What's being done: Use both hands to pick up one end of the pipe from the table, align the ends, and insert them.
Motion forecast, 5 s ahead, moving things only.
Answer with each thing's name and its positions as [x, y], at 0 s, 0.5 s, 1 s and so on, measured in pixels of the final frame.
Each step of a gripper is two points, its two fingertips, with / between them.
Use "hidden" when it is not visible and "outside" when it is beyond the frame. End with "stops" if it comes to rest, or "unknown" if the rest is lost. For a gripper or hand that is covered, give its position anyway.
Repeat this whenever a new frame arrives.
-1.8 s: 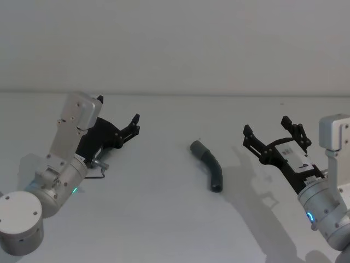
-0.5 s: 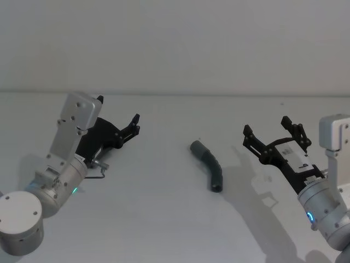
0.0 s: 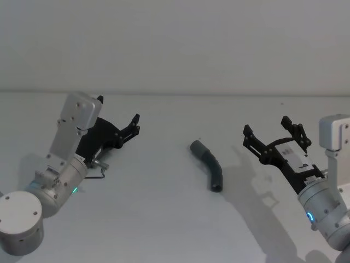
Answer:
robot's left gripper: [102, 97]/[137, 115] [101, 103]/[134, 123] [104, 108]/[135, 129] [102, 115]/[132, 133] [94, 121]/[122, 137] [92, 122]/[118, 140] [91, 126]/[116, 144] [96, 128]/[120, 146] [97, 134]/[121, 152] [98, 138]/[118, 153] [98, 140]/[116, 153]

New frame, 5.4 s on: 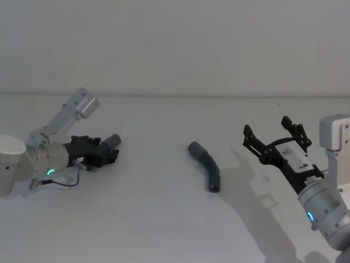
robot's right gripper: [247, 128]/[283, 119] [247, 128]/[283, 119] [239, 133]/[274, 120] [223, 142]/[255, 125] [216, 146]/[246, 127] [213, 151]/[242, 133] [209, 157]/[237, 139] [204, 159]/[232, 141] [198, 162]/[226, 146] [192, 166]/[220, 151] [190, 170]/[218, 157]

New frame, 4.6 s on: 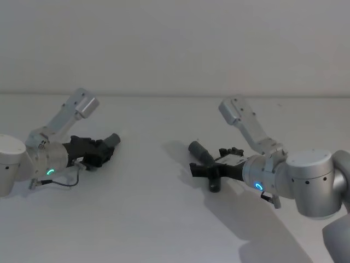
gray pipe with white connector: [104, 150] [104, 150] [104, 150] [104, 150] [104, 150] [104, 149] [104, 136] [109, 118] [118, 109] [121, 114] [125, 125]
curved gray pipe: [208, 164] [208, 164] [208, 164] [204, 166] [202, 167] [202, 166] [204, 154] [208, 142] [210, 142] [208, 159] [210, 169]
robot's left gripper: [102, 144]/[111, 151] [102, 144]/[111, 151] [102, 144]/[111, 151] [102, 144]/[111, 151] [102, 144]/[111, 151] [102, 144]/[111, 151] [100, 131]/[109, 138] [110, 107]/[118, 116] [120, 101]/[126, 111] [125, 106]/[129, 118] [129, 117]/[130, 130]
robot's right gripper: [192, 167]/[220, 152] [190, 171]/[218, 157] [188, 173]/[216, 160] [193, 171]/[210, 164] [198, 169]/[206, 166] [198, 169]/[206, 166] [199, 157]/[207, 153] [205, 139]/[213, 134] [205, 143]/[212, 136] [205, 166]/[210, 157] [209, 178]/[213, 168]

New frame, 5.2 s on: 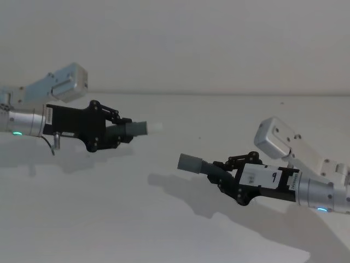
gray pipe with white connector: [126, 130] [132, 139] [137, 143] [140, 143] [142, 143] [143, 144] [144, 144] [144, 145] [145, 146] stops
curved gray pipe: [211, 171] [214, 166] [215, 163] [215, 162] [215, 161] [215, 161] [213, 161] [212, 160] stops
robot's left gripper: [132, 123]/[133, 136] [139, 134]/[138, 148] [143, 135]/[142, 149] [146, 135]/[144, 149] [148, 135]/[147, 149] [149, 136]/[148, 150] [150, 137]/[148, 151] [150, 138]/[149, 152] [153, 138]/[151, 152] stops
robot's right gripper: [210, 177]/[214, 167] [214, 170]/[218, 160] [215, 168]/[219, 159] [215, 167]/[220, 158] [215, 167]/[220, 157] [215, 166]/[219, 156] [213, 167]/[218, 157] [212, 166]/[216, 156] [211, 164]/[216, 154] [210, 165]/[214, 155] [209, 166]/[213, 156]

